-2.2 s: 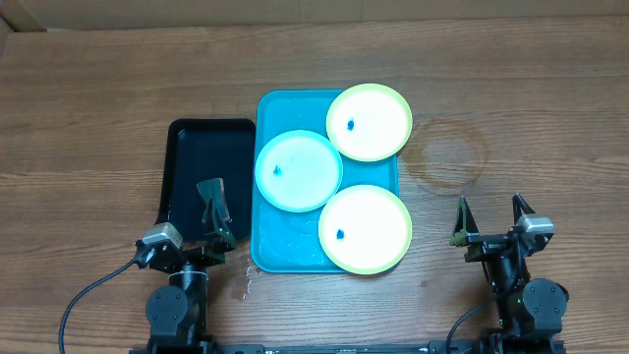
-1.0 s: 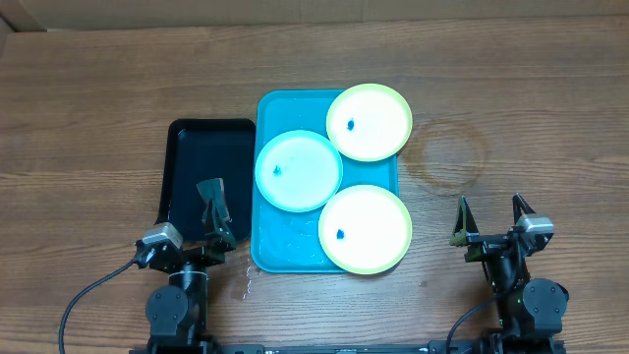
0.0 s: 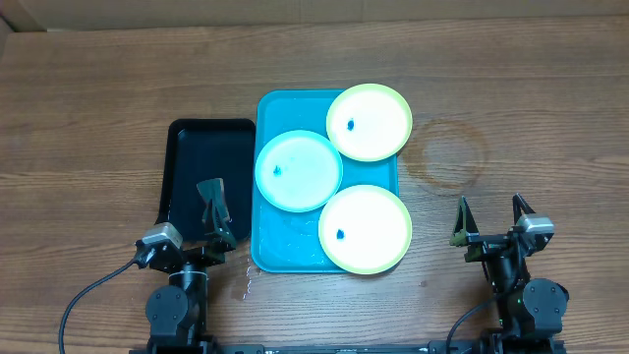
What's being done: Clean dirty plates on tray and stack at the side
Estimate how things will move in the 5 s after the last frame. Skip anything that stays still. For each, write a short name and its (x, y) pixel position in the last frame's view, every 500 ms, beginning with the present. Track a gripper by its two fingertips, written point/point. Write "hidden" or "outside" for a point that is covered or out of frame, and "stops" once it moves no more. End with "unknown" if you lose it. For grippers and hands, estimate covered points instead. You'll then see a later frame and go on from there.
robot's left gripper: (165, 214)/(211, 201) (165, 214)/(211, 201) (165, 214)/(211, 201) (165, 214)/(211, 201) (165, 214)/(211, 201) (165, 214)/(211, 201) (183, 209)/(229, 204) (143, 205)/(205, 204) (154, 178)/(216, 170) (192, 176)/(218, 170) (208, 181)/(208, 181)
robot's right gripper: (461, 199)/(513, 196) (461, 199)/(513, 196) (461, 199)/(513, 196) (461, 199)/(513, 196) (461, 199)/(513, 196) (461, 199)/(513, 196) (457, 200)/(508, 196) (470, 193)/(526, 184) (458, 128)/(508, 129) (424, 120)/(430, 122) (367, 150)/(394, 154)

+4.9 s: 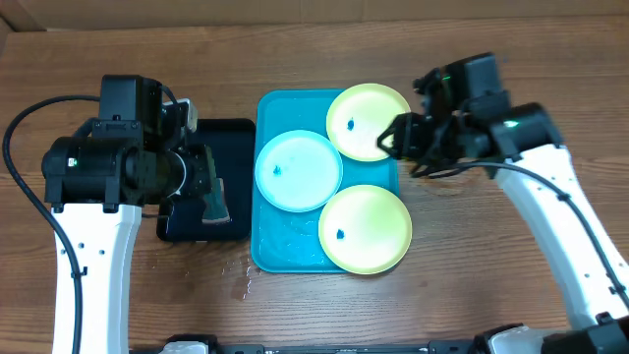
robot's left gripper: (208, 176)/(208, 176) (203, 198)/(222, 194) (200, 194)/(232, 188) (200, 194)/(233, 188) (195, 196)/(227, 189) (195, 195)/(227, 187) (195, 195)/(228, 187) (194, 190)/(228, 182) (188, 180)/(222, 172) (195, 178)/(225, 171) (197, 185)/(225, 175)
robot's right gripper: (377, 146)/(398, 149) (358, 175)/(394, 179) (348, 160)/(389, 169) (357, 159)/(365, 160) (340, 166)/(352, 167) (336, 166)/(350, 168) (339, 169)/(353, 171) (342, 171)/(349, 172) stops

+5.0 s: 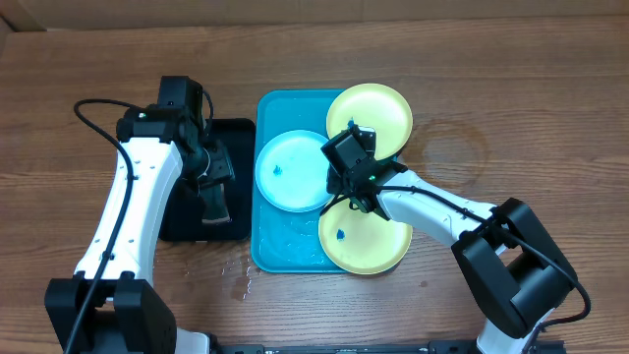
dark green sponge: (213, 201) (213, 201) (213, 201) (213, 201) (212, 194) (206, 168) stops
robot's left gripper: (197, 185)/(225, 175) (194, 189)/(213, 182) (204, 201)/(218, 197) (208, 203)/(217, 200) (213, 202)/(213, 202) (206, 168)/(207, 168) (201, 169)/(214, 168) (202, 173)/(210, 171) (204, 171)/(214, 168) (206, 169)/(217, 167) (202, 168)/(213, 165)

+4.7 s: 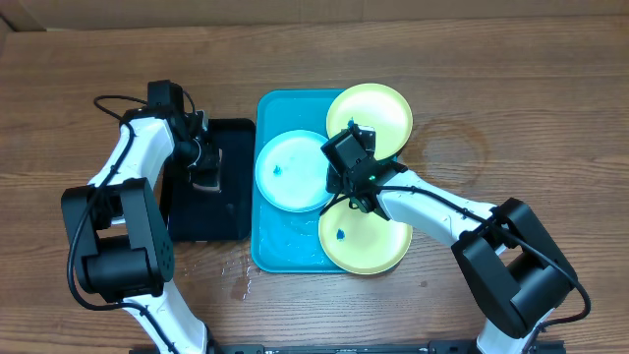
dark green sponge: (207, 170) (207, 170) (207, 170) (206, 170) (201, 159) (197, 148) (208, 149) (217, 149) (218, 148) (234, 134) (269, 148)
robot's left gripper: (206, 170)/(216, 168) (201, 165)/(213, 163) (204, 166)/(215, 164) (203, 170)/(214, 169) (209, 172)/(209, 172) (199, 153)/(199, 153) (211, 150)/(211, 150) (219, 150)/(220, 150) (220, 148)/(220, 148) (236, 134)/(236, 134) (285, 148)/(285, 148)

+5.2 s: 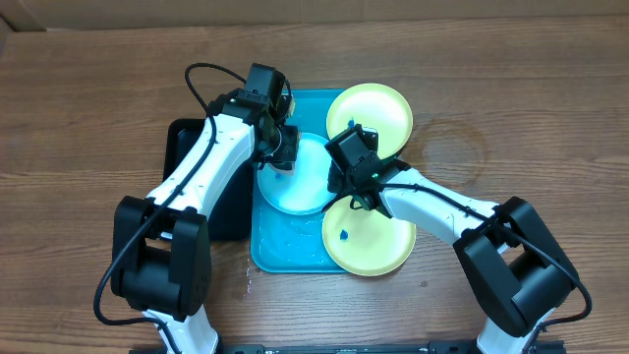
dark green sponge: (283, 153) (277, 154) (279, 161) (279, 162) (281, 166) (283, 171) (284, 170) (283, 159) (277, 171) (308, 177) (305, 154)
robot's left gripper: (284, 152)/(284, 152) (278, 154)/(278, 154) (281, 161)/(281, 161) (280, 163)/(280, 163) (279, 166)/(280, 166) (282, 178)/(282, 178) (290, 168)/(290, 168) (284, 157)/(284, 157) (278, 174)/(278, 174) (309, 178)/(309, 178) (304, 155)/(304, 155)

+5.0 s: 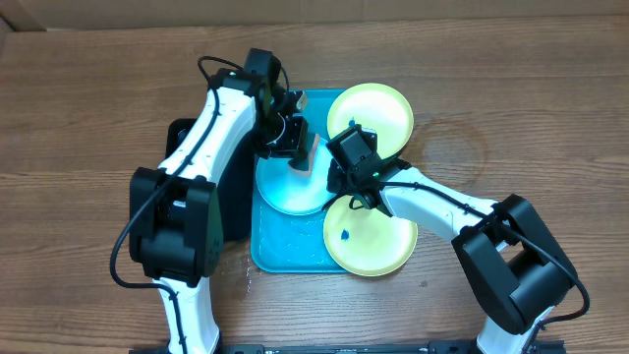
dark green sponge: (305, 154) (299, 165) (294, 175) (295, 176) (293, 175) (288, 171) (286, 170) (299, 172) (298, 160) (303, 168) (308, 175)
robot's left gripper: (304, 155)/(304, 155) (300, 163)/(300, 163) (296, 176)/(296, 176) (297, 177)/(297, 177) (302, 177)/(302, 177) (297, 159)/(297, 159) (285, 174)/(285, 174) (311, 173)/(311, 173) (290, 160)/(290, 160) (278, 179)/(278, 179) (311, 164)/(312, 164)

